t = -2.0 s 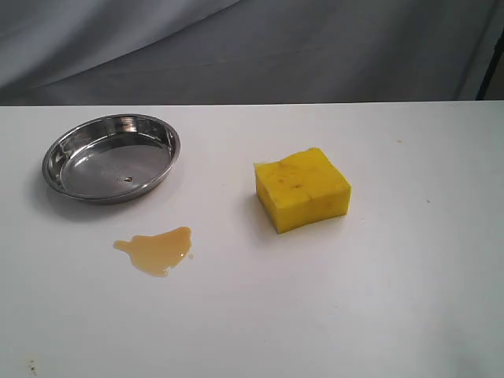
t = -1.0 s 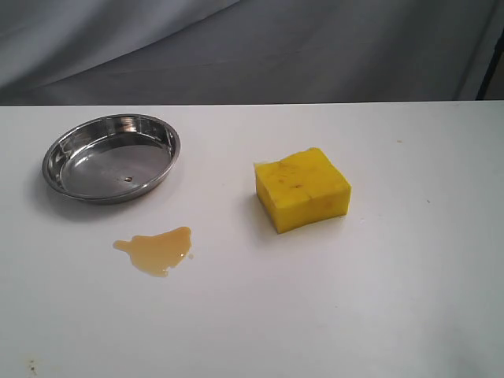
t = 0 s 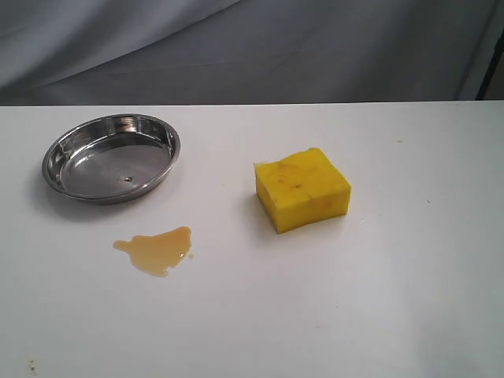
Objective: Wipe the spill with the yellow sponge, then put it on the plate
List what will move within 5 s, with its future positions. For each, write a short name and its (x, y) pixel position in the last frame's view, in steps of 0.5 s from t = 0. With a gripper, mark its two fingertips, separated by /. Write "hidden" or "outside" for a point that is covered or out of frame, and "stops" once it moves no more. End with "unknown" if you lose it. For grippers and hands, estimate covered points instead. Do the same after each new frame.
robot's right gripper: outside outside outside (470, 135)/(470, 135) (450, 158)/(450, 158) (440, 113)/(440, 113) (405, 131)/(405, 131) (359, 168)/(359, 168) (287, 139)/(287, 139) (284, 143)/(284, 143) (256, 163)/(313, 133)

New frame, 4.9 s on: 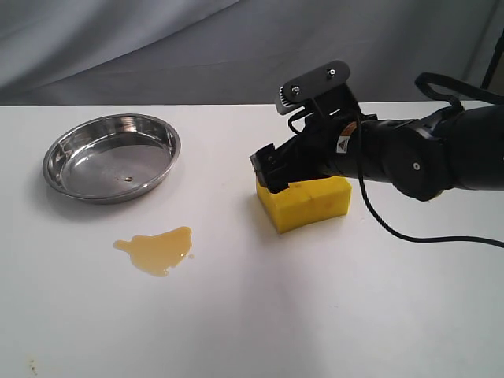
yellow sponge: (302, 189) (302, 189) (302, 189) (302, 189) (302, 189) (300, 191) (300, 195) (299, 196) (298, 182) (277, 214) (211, 222)
robot's right gripper: (259, 160)/(310, 135) (255, 161)/(313, 132) (265, 162)/(322, 143) (273, 169)/(330, 154) (275, 180)/(331, 164) (274, 191)/(329, 172) (285, 197)/(318, 185) (295, 196)/(306, 192) (298, 176)/(304, 174) (283, 203)/(288, 201) (196, 193)/(200, 191)

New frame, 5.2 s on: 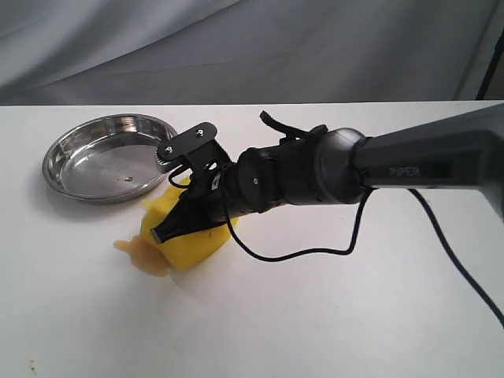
yellow sponge: (189, 224) (172, 230) (158, 239) (151, 243) (146, 247) (133, 253) (120, 260) (124, 250) (157, 233) (187, 223) (198, 208)
robot's right gripper: (186, 208)/(190, 205) (168, 223)/(171, 220) (149, 239)/(153, 237) (145, 251)/(148, 249) (141, 245)/(144, 243) (139, 272)/(142, 269) (114, 263)/(117, 261) (120, 240)/(123, 238) (159, 232)/(161, 230) (181, 212)/(183, 210) (195, 189)/(197, 187)

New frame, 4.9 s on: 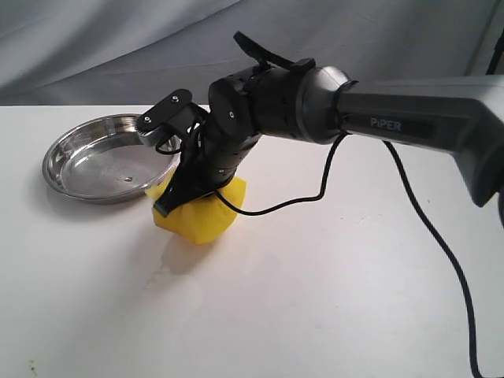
yellow sponge: (198, 206) (197, 221) (158, 254) (136, 272) (156, 214) (147, 227) (131, 257) (120, 289) (114, 286) (117, 286) (152, 270)
robot's right gripper: (191, 191)/(193, 189) (190, 215)/(192, 214) (151, 248)/(153, 247) (126, 265)/(128, 263) (137, 194)/(140, 192) (168, 237)/(170, 236) (121, 252)/(124, 250) (114, 290)/(117, 289) (106, 209)/(108, 207) (106, 286)/(108, 284) (158, 262)/(160, 260)

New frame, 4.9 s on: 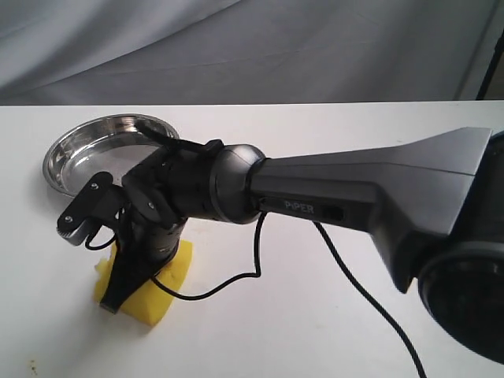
yellow sponge: (143, 278) (187, 239) (191, 197) (202, 214) (203, 219) (201, 218) (197, 220) (170, 233) (118, 258) (83, 249) (73, 190)
robot's right gripper: (143, 274)/(145, 272) (196, 223)/(197, 221) (188, 180)/(189, 179) (190, 193)/(192, 192) (193, 231)/(195, 230) (136, 261)/(138, 259) (208, 201)/(210, 200) (145, 245)/(147, 244) (92, 278)/(94, 276) (66, 233)/(68, 231) (60, 176)/(62, 174)

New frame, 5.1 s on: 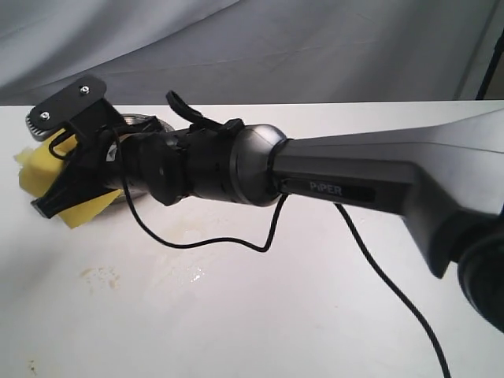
yellow sponge: (71, 178) (83, 155) (85, 126) (102, 141) (119, 155) (125, 156) stops
robot's right gripper: (70, 163)/(73, 162) (84, 141)/(86, 139) (93, 107)/(95, 106) (103, 113)/(105, 112) (107, 141)/(137, 126) (79, 103)/(124, 81) (131, 51)/(150, 41) (262, 83)/(262, 83) (385, 198)/(385, 198) (391, 191)/(391, 191) (427, 159)/(427, 159)

